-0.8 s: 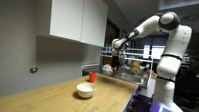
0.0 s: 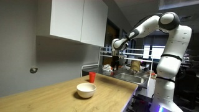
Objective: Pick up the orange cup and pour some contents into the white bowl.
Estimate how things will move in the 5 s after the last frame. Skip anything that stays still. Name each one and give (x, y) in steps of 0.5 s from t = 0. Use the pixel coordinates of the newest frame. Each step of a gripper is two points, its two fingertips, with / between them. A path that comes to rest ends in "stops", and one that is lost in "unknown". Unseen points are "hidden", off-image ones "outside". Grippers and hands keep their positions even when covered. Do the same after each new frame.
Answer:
gripper: (117, 69)/(113, 71) (116, 70)/(113, 71) (110, 70)/(106, 71) (103, 69)/(98, 70) (99, 70)/(95, 71) (98, 73)/(94, 74) (96, 75)/(94, 76) (95, 75)/(95, 75) (94, 74)/(94, 75) (96, 73)/(96, 74) (96, 75)/(96, 75)

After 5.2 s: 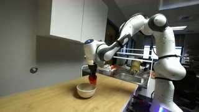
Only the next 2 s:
orange cup: (93, 80) (89, 80) (89, 78) (89, 75) (90, 72)
white bowl: (86, 90) (83, 92) stops
gripper: (94, 76)/(94, 77) (90, 76)/(90, 77) (90, 74)/(90, 75) (92, 74)/(91, 74) (91, 68)/(91, 69)

